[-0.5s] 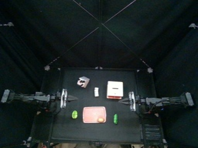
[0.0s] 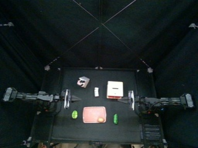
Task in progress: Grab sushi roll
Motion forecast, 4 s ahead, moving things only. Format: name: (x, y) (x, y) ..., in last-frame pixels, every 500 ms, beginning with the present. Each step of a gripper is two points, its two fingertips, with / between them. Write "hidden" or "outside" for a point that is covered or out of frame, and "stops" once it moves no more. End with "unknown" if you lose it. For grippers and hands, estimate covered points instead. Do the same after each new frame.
robot's left gripper: (80, 100)/(80, 100) (90, 102)/(90, 102) (96, 99)/(96, 99) (97, 92)/(97, 92) (97, 91)/(100, 93) (96, 92)/(102, 94) (95, 92)/(101, 94) stops
robot's right gripper: (119, 100)/(119, 100) (119, 99)/(119, 99) (119, 96)/(119, 96) (119, 96)/(119, 96) stops

